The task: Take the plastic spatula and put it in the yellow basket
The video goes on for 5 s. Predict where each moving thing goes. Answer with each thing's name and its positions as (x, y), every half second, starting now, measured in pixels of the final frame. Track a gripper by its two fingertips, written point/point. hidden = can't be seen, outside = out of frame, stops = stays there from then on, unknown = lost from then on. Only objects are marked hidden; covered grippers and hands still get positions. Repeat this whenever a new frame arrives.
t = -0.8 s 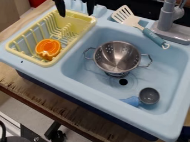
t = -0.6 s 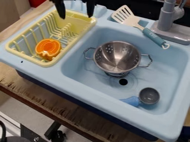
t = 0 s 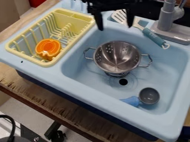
white spatula with teal handle: (138, 26) (138, 26) (138, 26) (138, 26) (140, 27) (143, 29) (119, 22) (90, 12) (58, 12) (46, 20) (50, 27)
black robot gripper: (101, 30)/(130, 27) (133, 35)/(164, 31) (138, 39)/(166, 35) (143, 42)/(167, 39) (142, 47)/(161, 45) (139, 53)/(152, 53) (116, 45)/(126, 45) (87, 34)/(97, 33) (50, 30)/(59, 32) (30, 35)/(39, 39) (32, 41)/(44, 47)

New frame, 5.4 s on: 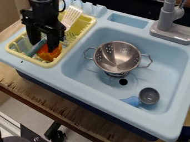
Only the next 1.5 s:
black robot gripper: (35, 45)/(51, 52) (31, 36)/(54, 44) (55, 35)/(83, 38) (93, 40)/(122, 39)

